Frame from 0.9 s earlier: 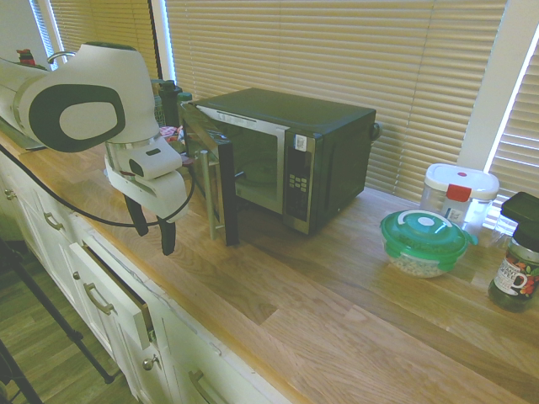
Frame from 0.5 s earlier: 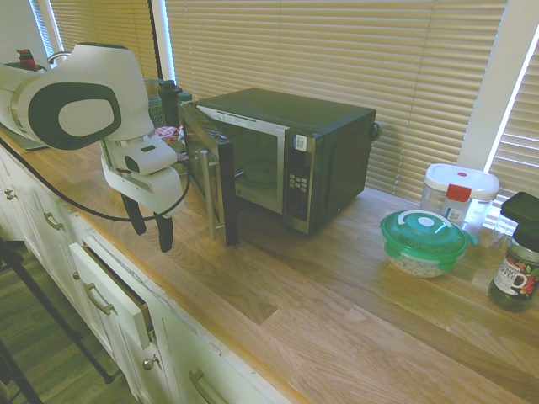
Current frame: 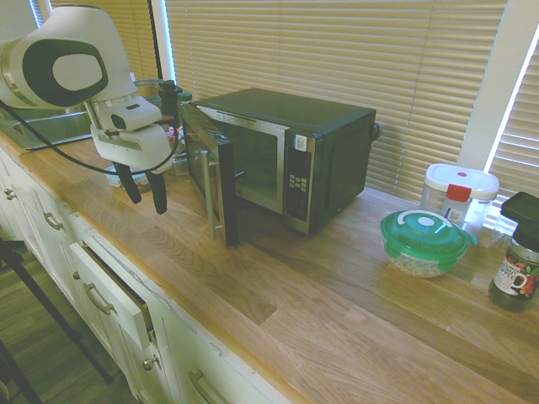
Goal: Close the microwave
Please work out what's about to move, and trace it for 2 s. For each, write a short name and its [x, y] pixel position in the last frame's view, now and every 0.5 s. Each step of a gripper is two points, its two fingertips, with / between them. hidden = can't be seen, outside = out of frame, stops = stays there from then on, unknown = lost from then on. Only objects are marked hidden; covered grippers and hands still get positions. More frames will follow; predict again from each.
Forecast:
black microwave door: [209, 171] [209, 171] [224, 166] [232, 162] [233, 160]
robot gripper: [136, 201]/[161, 212] [166, 167]/[192, 176] [200, 151]/[226, 158] [222, 151]/[248, 157] [224, 147]/[249, 154]

